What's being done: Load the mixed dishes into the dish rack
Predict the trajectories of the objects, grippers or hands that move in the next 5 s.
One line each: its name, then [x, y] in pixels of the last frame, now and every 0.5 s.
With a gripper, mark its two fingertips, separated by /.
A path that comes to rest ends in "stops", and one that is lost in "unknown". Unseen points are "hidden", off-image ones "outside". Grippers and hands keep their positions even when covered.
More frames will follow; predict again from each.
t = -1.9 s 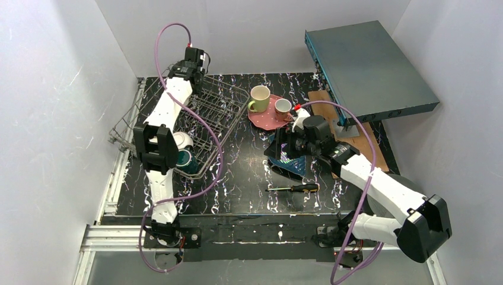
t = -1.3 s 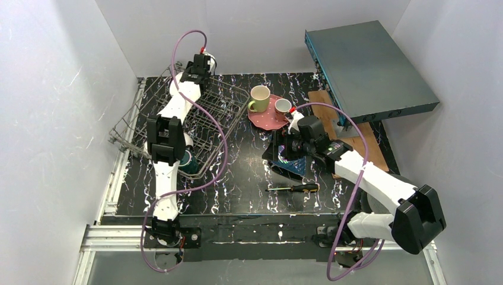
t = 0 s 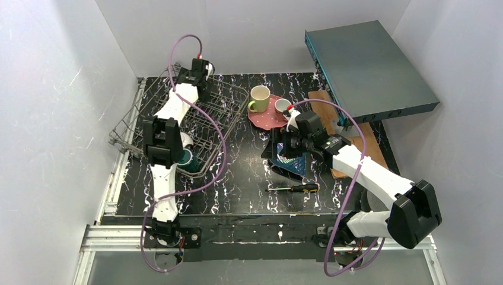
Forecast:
small salmon-pink mug: [283, 109] [283, 109] [283, 109] hidden hidden [283, 109] [283, 109] [283, 109] [283, 109] [282, 109] [250, 112]
robot's left gripper: [179, 90]/[198, 99] [191, 119]/[212, 120] [200, 121]/[221, 126] [201, 122]/[222, 127] [212, 123]/[230, 131] [218, 126]/[235, 135] [220, 127]/[237, 137] [219, 128]/[237, 138] [219, 129]/[237, 139] [226, 130]/[242, 139] [232, 122]/[242, 130]
robot's right gripper: [262, 155]/[280, 153] [266, 159]/[285, 158] [270, 135]/[289, 133] [272, 110]/[285, 104] [277, 108]/[288, 101] [272, 110]/[280, 106] [273, 110]/[275, 109] [272, 111]/[276, 109] [273, 112]/[275, 111] [264, 102]/[266, 101] [242, 104]/[243, 105]

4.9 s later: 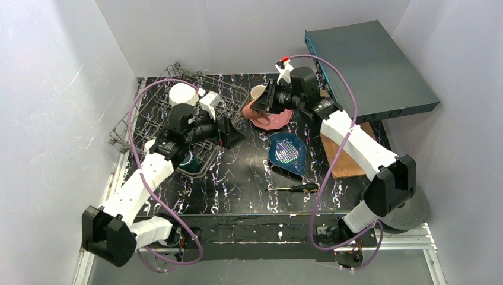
small salmon-pink mug: [253, 112] [240, 107] [232, 102] [227, 101] [226, 101] [224, 106] [216, 113] [207, 120] hidden hidden hidden
robot's left gripper: [232, 127]/[245, 137] [231, 119]/[239, 125] [233, 115]/[235, 118] [234, 117]/[234, 118] [233, 119]/[233, 120] [227, 122]/[228, 122] [206, 128]/[207, 128] [202, 131]/[204, 131] [208, 118]/[209, 118] [210, 113]/[211, 113] [208, 106]/[209, 106]
robot's right gripper: [251, 105]/[253, 105] [241, 101]/[241, 102] [237, 89]/[237, 91] [232, 92]/[231, 93] [231, 94]/[231, 97] [239, 107]/[250, 118] [252, 134]/[269, 138] [256, 148]/[273, 148] [257, 151]/[273, 148] [259, 152]/[276, 148] [257, 157]/[274, 152]

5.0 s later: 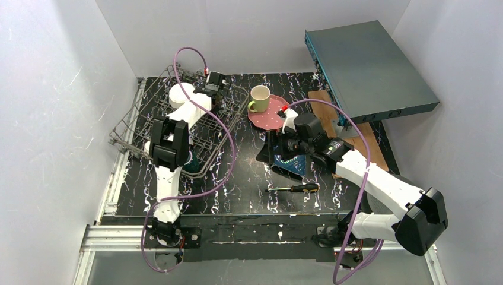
light green mug: [259, 98] [259, 98] [259, 98] [259, 98] [259, 98] [259, 98] [259, 99] [259, 100] [261, 104] [260, 110] [246, 114]
robot's left gripper: [209, 108]/[211, 108] [207, 106]/[211, 106] [201, 109]/[213, 109] [191, 115]/[212, 114] [192, 118]/[213, 118] [195, 114]/[217, 117] [194, 115]/[217, 118] [195, 116]/[217, 119] [198, 119]/[219, 122] [206, 126]/[228, 131] [219, 139]/[236, 134]
robot's right gripper: [257, 157]/[274, 152] [257, 157]/[274, 152] [256, 158]/[273, 153] [261, 158]/[278, 154] [263, 134]/[285, 134] [263, 97]/[285, 99] [263, 89]/[283, 89] [262, 97]/[275, 96] [269, 97]/[270, 97] [275, 105]/[276, 105] [264, 105]/[265, 105]

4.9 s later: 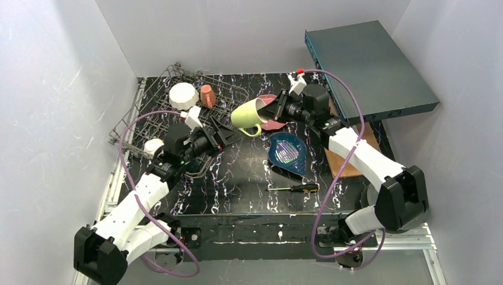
light green mug: [248, 115] [240, 110] [233, 114] [231, 117] [221, 123] [210, 130] [219, 113] [229, 96] [228, 100] [225, 102] [222, 104]
robot's left gripper: [232, 143]/[243, 136] [249, 130]/[249, 126] [245, 130]/[245, 129] [243, 133]/[243, 133] [223, 138]/[224, 137] [215, 147]/[216, 147] [225, 119]/[226, 119] [226, 107]/[227, 107] [224, 113]/[225, 113] [222, 114]/[224, 114] [216, 119]/[229, 121]
robot's right gripper: [258, 110]/[259, 111] [247, 109]/[247, 109] [241, 113]/[242, 113] [240, 116]/[240, 117] [238, 126]/[248, 128] [248, 134]/[262, 130] [258, 135]/[277, 131] [264, 133]/[285, 131] [264, 134]/[286, 132] [264, 135]/[285, 132] [262, 137]/[283, 134]

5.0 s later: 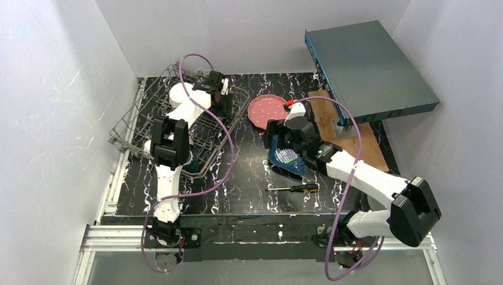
blue leaf-shaped dish: [288, 154] [288, 154] [288, 154] [288, 154] [288, 154] [288, 154] [285, 156] [282, 158] [277, 162] [270, 160] [264, 156]
robot's left gripper: [218, 116]/[229, 118] [207, 111]/[222, 112] [204, 133]/[220, 137] [212, 130]/[228, 137] [211, 129]/[227, 136] [209, 129]/[226, 136] [209, 130]/[226, 136] [210, 131]/[227, 137] [211, 135]/[229, 139] [226, 162]/[238, 157] [245, 166]/[252, 160]
robot's right gripper: [263, 136]/[284, 133] [260, 141]/[280, 138] [278, 152]/[300, 150] [297, 150]/[314, 154] [294, 149]/[310, 153] [293, 153]/[305, 157] [295, 154]/[301, 156] [294, 160]/[297, 161] [289, 164]/[291, 165] [283, 161]/[284, 162] [277, 159]/[278, 160]

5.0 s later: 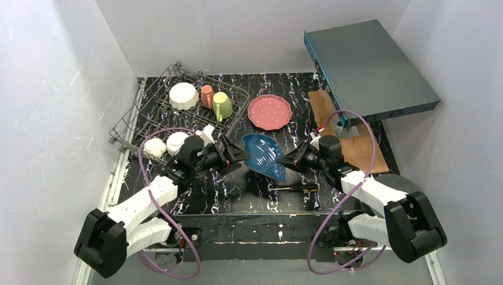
blue leaf-shaped dish: [263, 156] [260, 156] [259, 155] [255, 152] [234, 139] [175, 98] [154, 94] [152, 96] [152, 97] [149, 97] [148, 99]
robot's left gripper: [242, 164]/[251, 157] [246, 164]/[250, 161] [244, 162]/[244, 162] [237, 156]/[237, 156] [209, 131]/[210, 131] [171, 101]/[171, 101] [153, 82]/[153, 82] [144, 84]/[145, 84] [146, 87]/[147, 88] [147, 88]/[147, 89] [140, 89]/[140, 89]
robot's right gripper: [278, 159]/[279, 160] [275, 159]/[276, 161] [274, 159]/[275, 160] [268, 154]/[275, 156] [269, 148]/[286, 146] [270, 157]/[289, 153] [273, 167]/[292, 162] [272, 174]/[292, 166] stops

